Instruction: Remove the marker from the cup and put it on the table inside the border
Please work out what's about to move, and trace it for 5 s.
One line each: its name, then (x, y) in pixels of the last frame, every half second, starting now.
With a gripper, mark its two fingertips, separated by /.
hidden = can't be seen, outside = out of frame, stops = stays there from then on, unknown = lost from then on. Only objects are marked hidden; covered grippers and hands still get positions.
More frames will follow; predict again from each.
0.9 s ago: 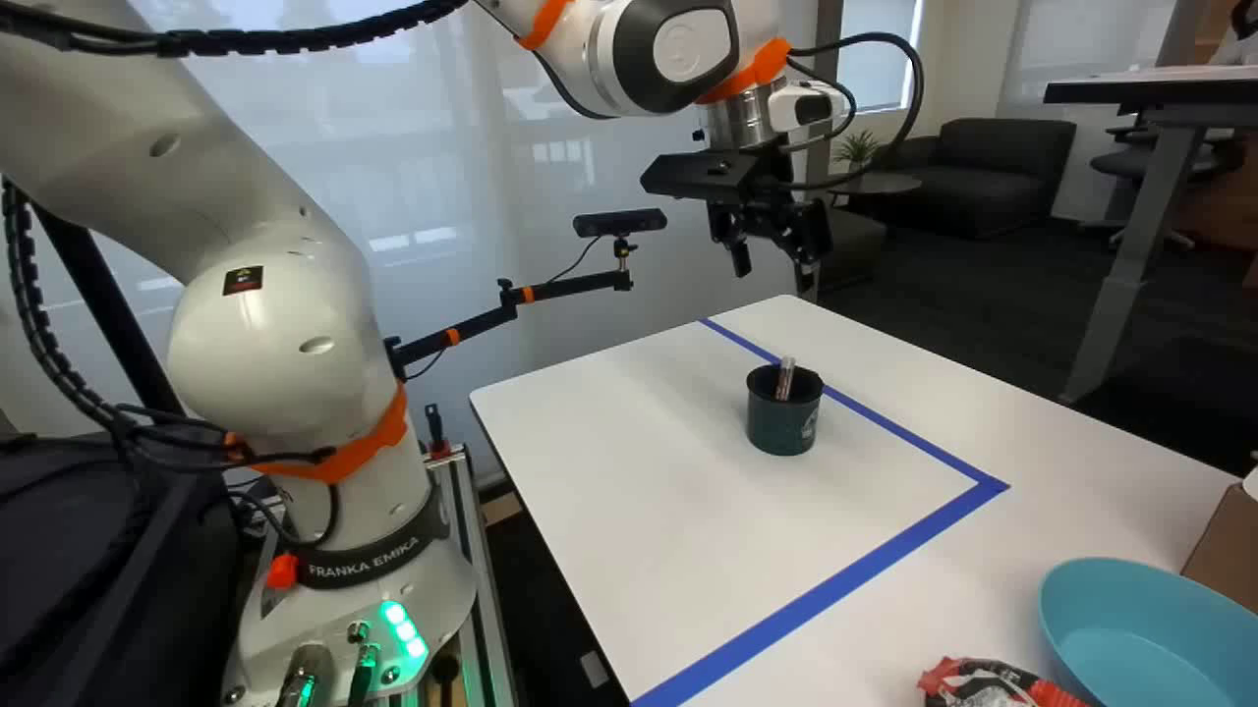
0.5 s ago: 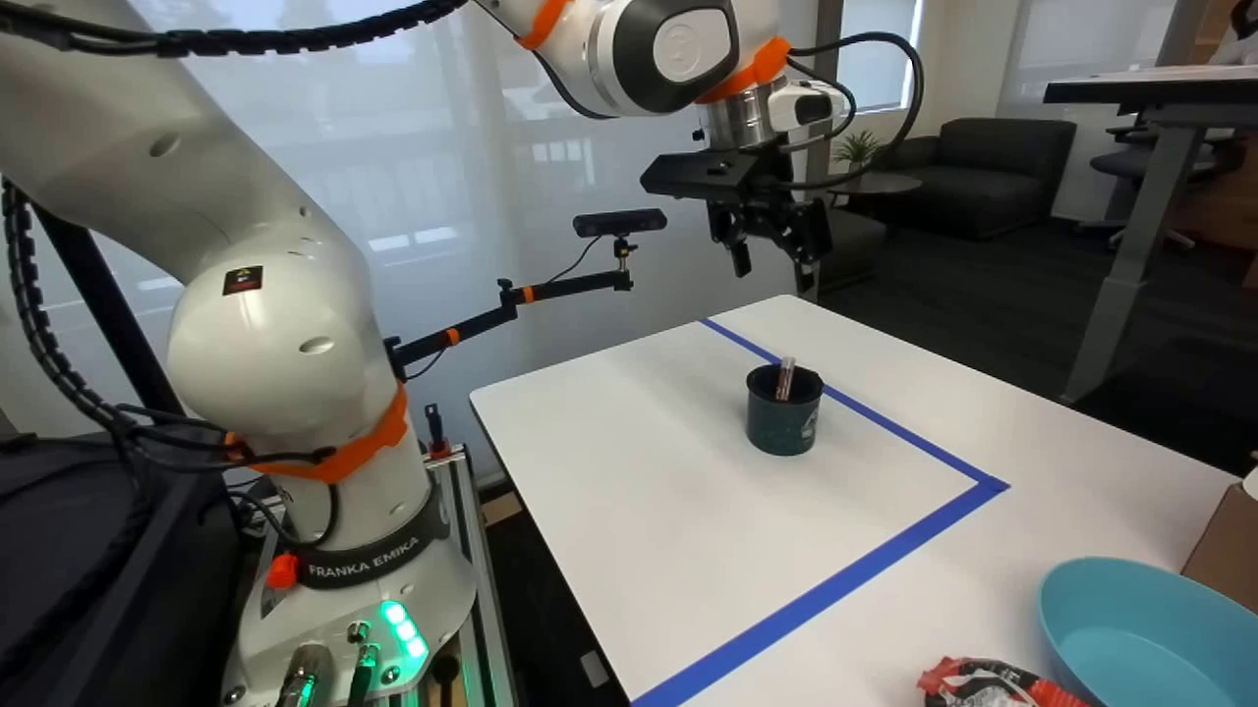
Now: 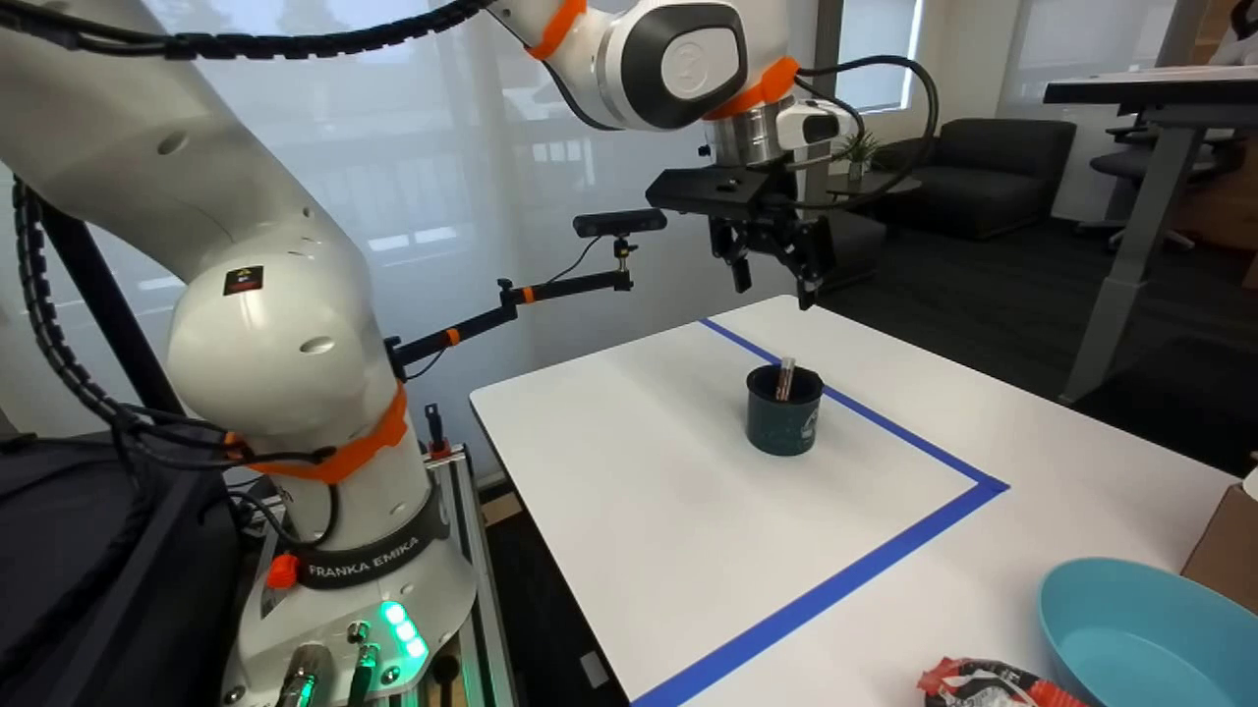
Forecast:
marker with orange cap: (782, 395) (782, 395) (782, 395) (782, 395) (782, 395) (782, 395) (782, 396) (783, 397) (788, 383) (781, 346) (751, 335)
gripper: (807, 306)/(747, 291) (827, 344)/(761, 333) (827, 357)/(762, 351) (824, 363)/(762, 358) (810, 371)/(770, 366) (802, 378)/(771, 373) (792, 386)/(774, 382) (796, 386)/(783, 384) (803, 363)/(789, 361) (793, 325)/(780, 325) (762, 314)/(749, 314)

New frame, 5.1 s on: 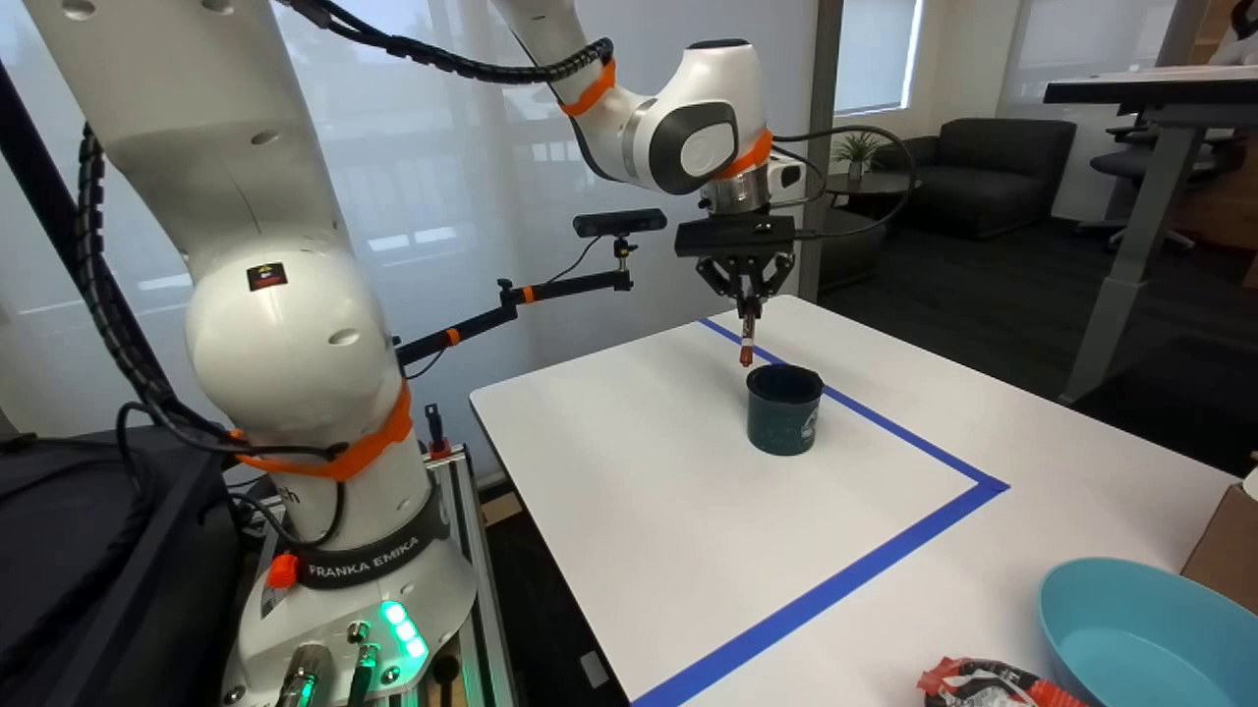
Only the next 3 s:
marker with orange cap: (747, 334) (747, 357) (757, 383) hidden hidden hidden hidden
gripper: (758, 315)/(746, 315) (752, 337)/(739, 337) (761, 365)/(749, 365) (773, 372)/(759, 374) (798, 373)/(755, 377) (821, 340)/(762, 341) (810, 315)/(747, 311)

